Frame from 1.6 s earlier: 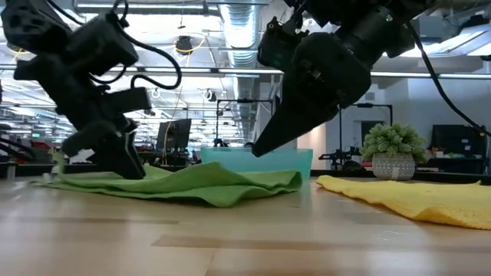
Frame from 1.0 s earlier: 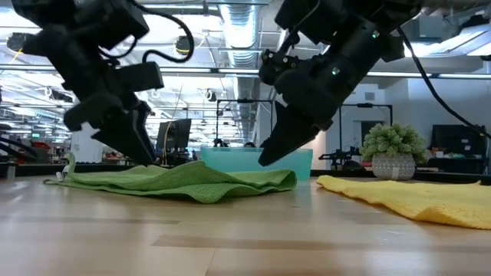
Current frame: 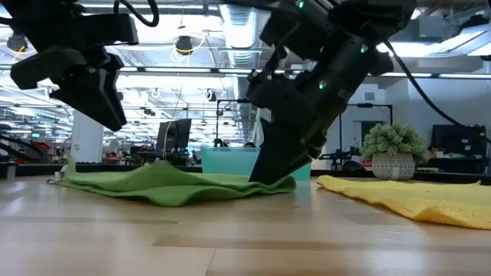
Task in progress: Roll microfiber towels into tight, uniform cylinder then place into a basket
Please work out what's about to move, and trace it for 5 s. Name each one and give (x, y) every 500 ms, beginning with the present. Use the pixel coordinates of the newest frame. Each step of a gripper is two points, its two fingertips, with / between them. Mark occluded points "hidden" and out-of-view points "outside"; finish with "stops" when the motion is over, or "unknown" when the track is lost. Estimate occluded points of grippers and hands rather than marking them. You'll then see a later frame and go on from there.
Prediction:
green microfiber towel: (170, 183) (168, 185) (167, 187) (167, 187) (195, 188) (204, 189) (214, 191) (212, 192) (165, 192) (117, 192) (107, 192)
robot's left gripper: (126, 124)/(121, 129) (136, 123)/(134, 125) (148, 151)/(150, 154) (147, 171)/(150, 174) (173, 186)/(177, 188) (204, 176)/(204, 181) (197, 145)/(194, 145) (189, 174)/(184, 177) (156, 204)/(143, 212) (83, 186)/(52, 198) (71, 119)/(41, 130)
robot's right gripper: (252, 189)/(259, 191) (228, 136)/(234, 151) (265, 142)/(269, 148) (282, 134)/(284, 137) (289, 137)/(290, 139) (293, 139)/(294, 141) (308, 105)/(309, 107) (314, 89)/(315, 91) (318, 93)/(319, 95) (317, 93)/(318, 95) (309, 86)/(309, 88)

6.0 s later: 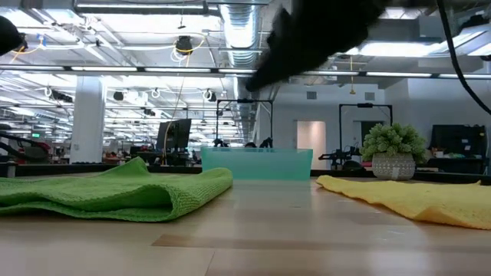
green microfiber towel: (107, 192) (109, 191) (111, 190) (111, 189) (108, 186) (106, 183) (127, 163) (121, 129) (139, 141) (156, 154) (165, 165)
robot's left gripper: outside outside outside (43, 180)/(43, 180) (56, 173)/(56, 173) (47, 176)/(46, 177) (33, 149)/(32, 149) (3, 75)/(2, 76) (89, 79)/(88, 79) (124, 110)/(124, 110) (137, 132)/(136, 132)
robot's right gripper: (254, 88)/(250, 92) (220, 100)/(209, 103) (199, 157)/(179, 147) (215, 182)/(196, 171) (223, 210)/(203, 194) (215, 229)/(204, 217) (220, 162)/(219, 162) (196, 50)/(196, 51) (219, 111)/(219, 111) (237, 127)/(237, 127) (245, 147)/(245, 146)

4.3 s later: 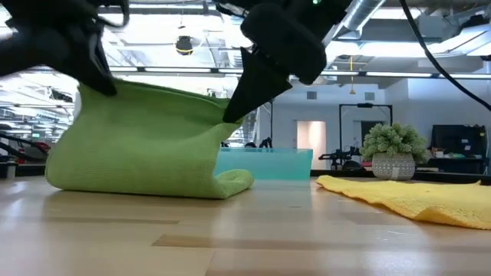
green microfiber towel: (150, 148) (165, 163) (165, 166) (166, 169) (162, 174) (160, 177) (160, 178) (160, 179) stops
robot's left gripper: (109, 93)/(109, 93) (138, 126)/(138, 126) (135, 136)/(135, 137) (139, 132)/(137, 140) (140, 132)/(136, 147) (115, 121)/(109, 137) (92, 98)/(90, 110) (94, 95)/(94, 104) (116, 98)/(117, 105) (99, 68)/(99, 69) (90, 64)/(90, 64)
robot's right gripper: (231, 122)/(231, 122) (247, 144)/(247, 144) (243, 148)/(244, 147) (244, 150)/(245, 149) (244, 151)/(247, 149) (249, 138)/(256, 134) (200, 131)/(208, 127) (206, 183)/(211, 178) (219, 173)/(223, 169) (250, 112)/(249, 112) (327, 74)/(323, 70)

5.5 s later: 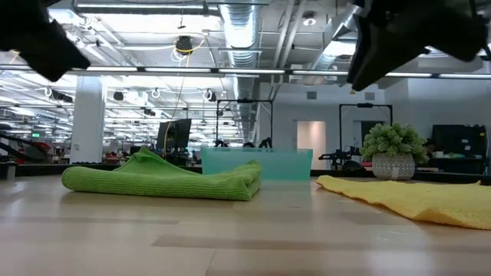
green microfiber towel: (163, 180) (163, 180) (163, 180) (163, 180) (163, 180) (163, 180) (163, 180) (161, 180) (160, 180) (152, 180) (147, 180)
robot's left gripper: (90, 63)/(90, 63) (113, 63)/(113, 63) (107, 67)/(102, 63) (102, 111)/(82, 107) (96, 156)/(70, 161) (108, 169)/(87, 178) (101, 175)/(79, 184) (97, 179)/(75, 189) (96, 181)/(77, 187) (93, 182)/(79, 186) (73, 190)/(72, 190)
robot's right gripper: (356, 91)/(351, 83) (353, 55)/(351, 53) (314, 76)/(310, 77) (261, 104)/(260, 101) (238, 125)/(238, 121) (233, 119)/(232, 117) (230, 162)/(227, 153) (229, 186)/(228, 176) (230, 203)/(229, 192) (223, 215)/(225, 209) (220, 203)/(220, 202)

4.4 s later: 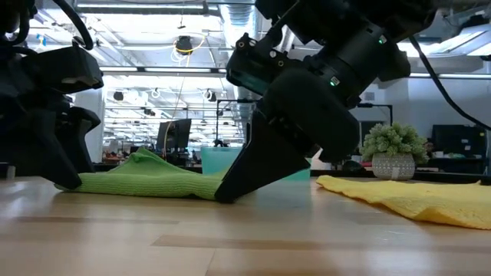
robot's left gripper: (94, 182)/(78, 186) (73, 189)/(72, 190) (72, 190)/(68, 191) (80, 187)/(58, 190) (91, 178)/(65, 179) (112, 151)/(80, 154) (134, 149)/(116, 153) (133, 150)/(116, 152) (130, 183)/(123, 186) (119, 188)/(118, 189) (125, 187)/(107, 192)
robot's right gripper: (224, 216)/(225, 207) (217, 203)/(218, 203) (224, 204)/(224, 201) (245, 201)/(241, 193) (233, 130)/(227, 135) (196, 181)/(198, 176) (154, 136)/(166, 140) (161, 142)/(162, 142) (155, 133)/(156, 133) (147, 121)/(148, 122) (120, 165)/(121, 165)

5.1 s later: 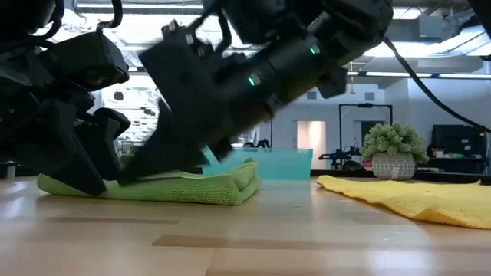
green microfiber towel: (150, 182) (150, 182) (150, 182) (150, 182) (150, 182) (149, 182) (128, 182) (124, 182) (123, 182) (114, 182) (117, 182)
robot's left gripper: (124, 188)/(104, 193) (142, 159)/(119, 160) (140, 169)/(124, 176) (121, 157)/(116, 159) (122, 165)/(122, 165) (96, 195)/(96, 195) (75, 201)/(75, 201) (71, 204)/(71, 204) (64, 211)/(64, 211) (66, 209)/(66, 209) (89, 197)/(69, 201)
robot's right gripper: (118, 175)/(119, 175) (126, 193)/(127, 193) (126, 196)/(128, 196) (127, 197)/(128, 197) (127, 198)/(128, 198) (127, 198)/(128, 198) (141, 208)/(142, 208) (167, 210)/(168, 210) (206, 201)/(207, 201) (236, 189)/(236, 189) (260, 140)/(261, 140)

